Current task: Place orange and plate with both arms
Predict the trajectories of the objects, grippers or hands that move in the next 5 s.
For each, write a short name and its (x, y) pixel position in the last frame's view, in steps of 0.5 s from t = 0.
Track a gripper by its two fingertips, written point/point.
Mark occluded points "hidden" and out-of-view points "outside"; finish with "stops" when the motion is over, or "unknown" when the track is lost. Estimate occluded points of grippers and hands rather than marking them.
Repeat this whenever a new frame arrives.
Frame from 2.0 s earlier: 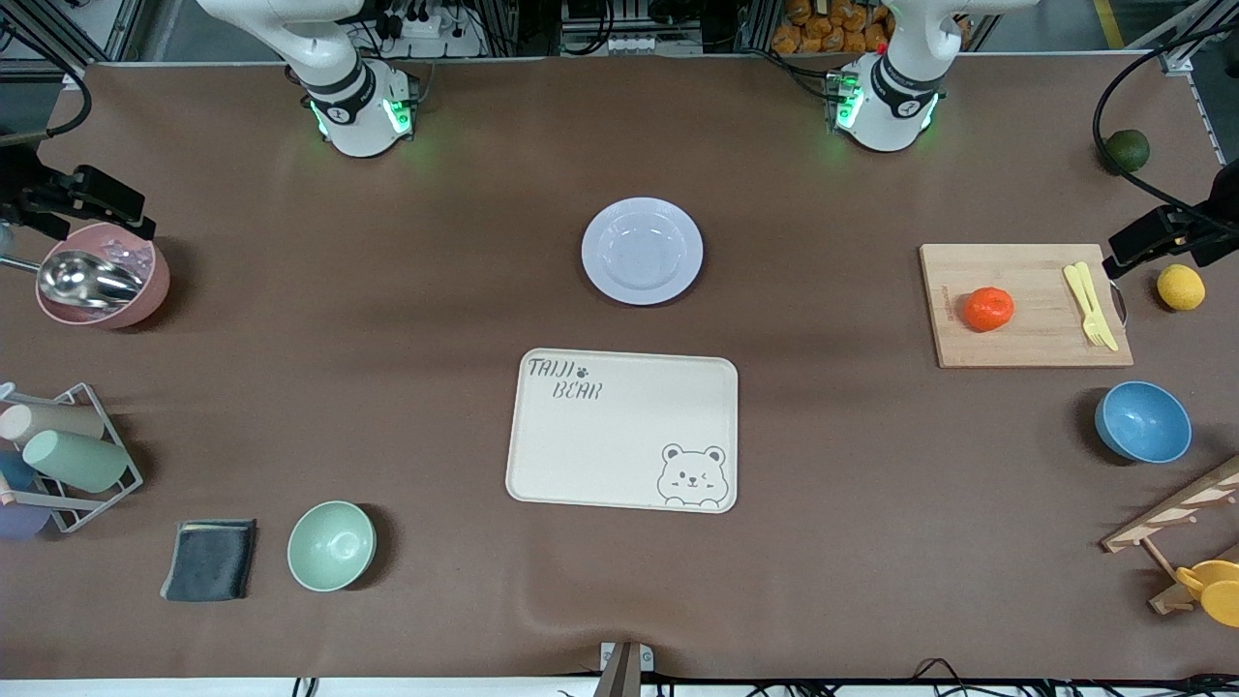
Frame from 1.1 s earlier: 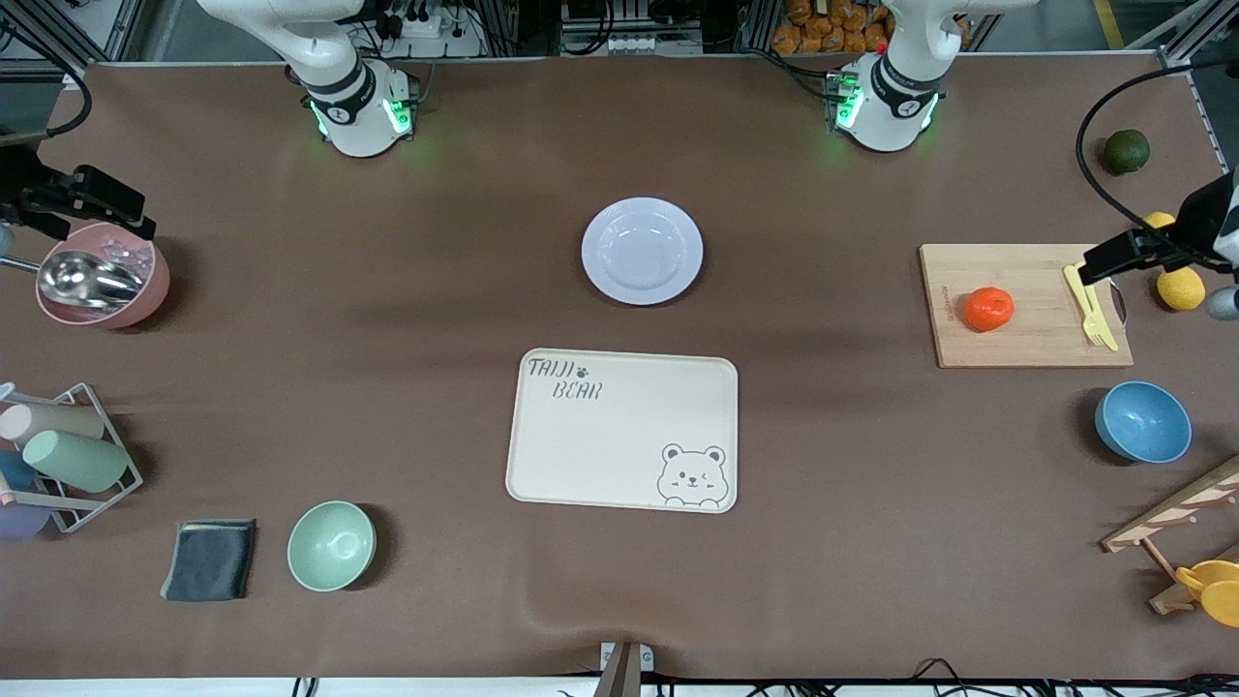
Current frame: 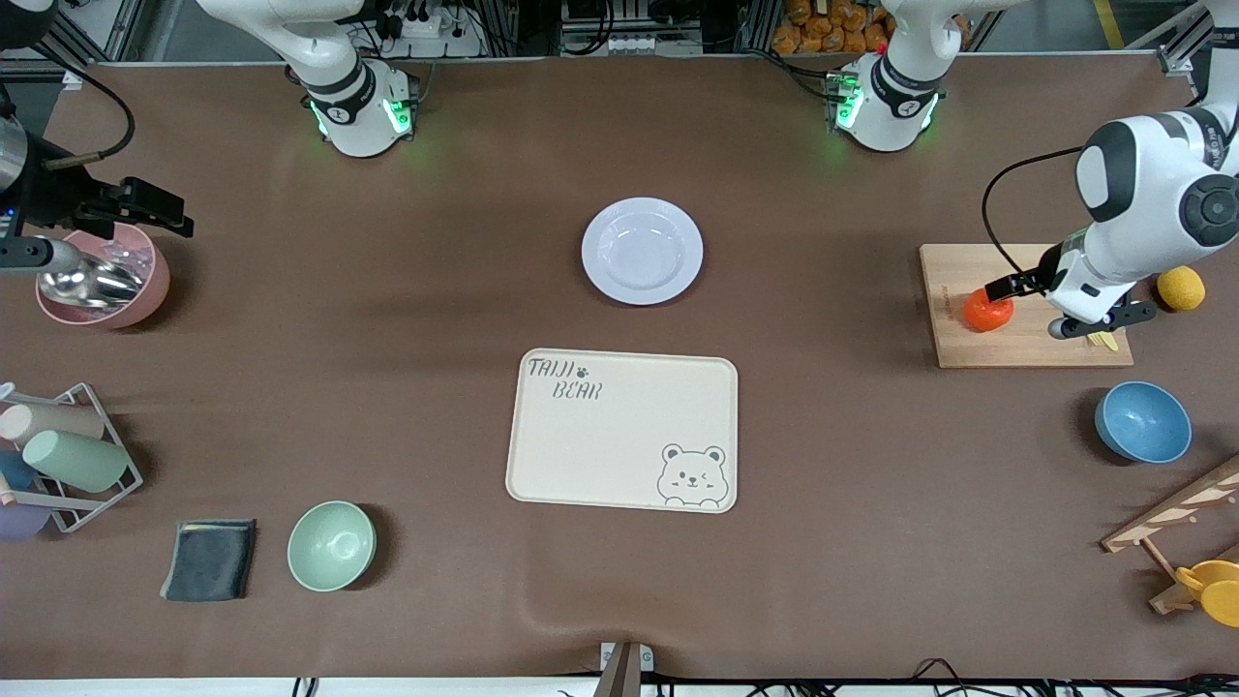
orange: (987, 308) (987, 308) (987, 308) (992, 311) (998, 314) (964, 311) (827, 289) (699, 267) hidden hidden (635, 248)
robot's left gripper: (993, 297)/(1046, 284) (985, 301)/(1035, 287) (974, 312)/(1021, 299) (971, 313)/(1018, 300) (975, 314)/(1011, 304) (967, 318)/(1009, 310) (817, 293)/(857, 280) (668, 261)/(702, 243) (629, 239)/(659, 220) (618, 255)/(653, 233) (666, 331)/(707, 297)
robot's right gripper: (116, 232)/(189, 229) (159, 233)/(229, 227) (214, 236)/(277, 226) (241, 239)/(298, 230) (282, 243)/(330, 235) (315, 236)/(356, 228) (341, 236)/(378, 231) (361, 242)/(394, 240) (386, 243)/(418, 243) (440, 247)/(470, 246) (501, 244)/(531, 242)

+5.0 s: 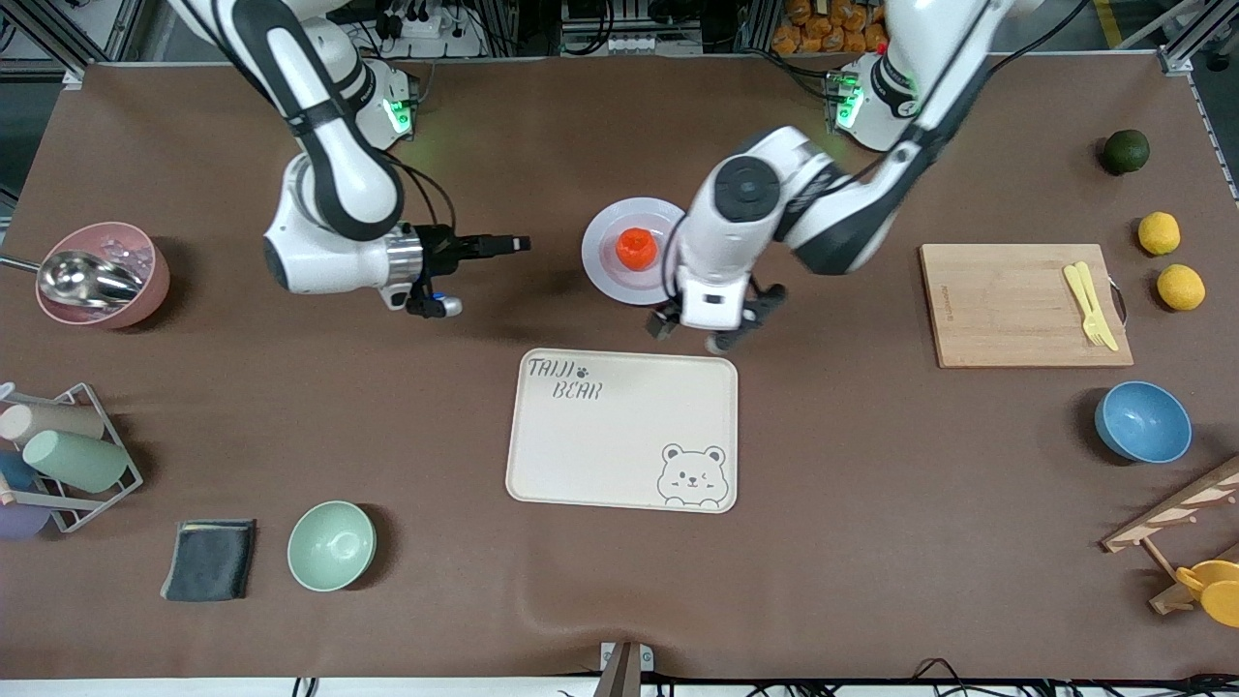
orange: (635, 248) (635, 248) (635, 248) (635, 248) (635, 248) (635, 248) (635, 248) (639, 255) (648, 277) (654, 316) (641, 368)
white plate: (641, 252) (641, 252) (641, 252) (641, 252) (641, 252) (641, 252) (641, 252) (646, 254) (654, 269) (662, 308) (648, 360)
robot's left gripper: (665, 330)/(706, 296) (871, 394)/(922, 357) (1022, 406)/(1079, 374) (1094, 348)/(1172, 327) (1090, 317)/(1163, 299) (1069, 317)/(1142, 301) (1067, 317)/(1138, 300) (1064, 317)/(1136, 300) (1060, 317)/(1131, 301) stops
robot's right gripper: (501, 244)/(531, 242) (555, 241)/(580, 236) (570, 242)/(593, 238) (572, 244)/(597, 239) (585, 240)/(610, 236) (587, 241)/(612, 238) (597, 243)/(616, 240) (609, 244)/(612, 244) (616, 256)/(619, 255) (621, 299)/(623, 298) (605, 350)/(608, 349)

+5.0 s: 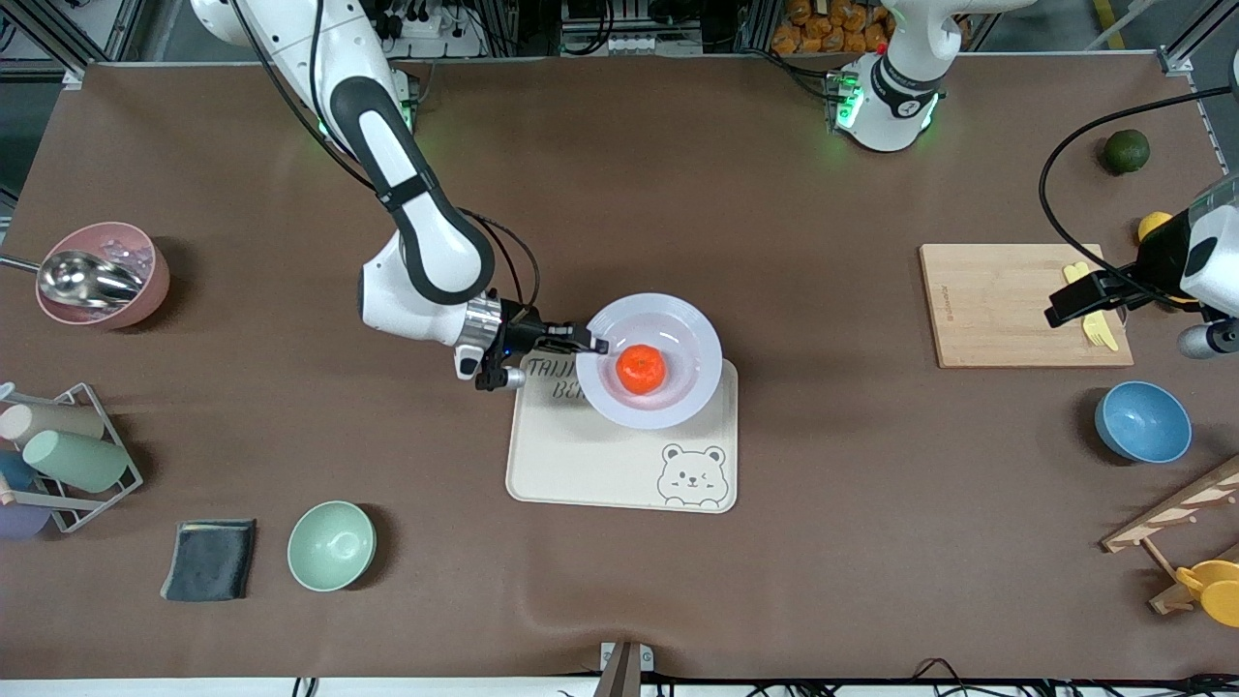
orange: (641, 368) (614, 411) (616, 416) (618, 420) stops
white plate: (648, 360) (622, 402) (623, 406) (624, 410) stops
robot's left gripper: (1055, 319)/(1125, 303) (1055, 322)/(1124, 305) (1061, 325)/(1130, 307) (1062, 327)/(1132, 309) (1068, 327)/(1138, 310) (1067, 324)/(1137, 306) (1069, 323)/(1141, 306) (1063, 321)/(1135, 304) (1037, 307)/(1110, 292) (1038, 286)/(1111, 272) (1046, 266)/(1121, 250)
robot's right gripper: (605, 349)/(608, 349) (580, 390)/(583, 390) (582, 396)/(585, 396) (580, 400)/(588, 400) (543, 409)/(569, 406) (420, 405)/(457, 387) (245, 368)/(301, 340) (115, 281)/(187, 267) (54, 239)/(130, 241) (51, 216)/(134, 214) (45, 220)/(126, 218)

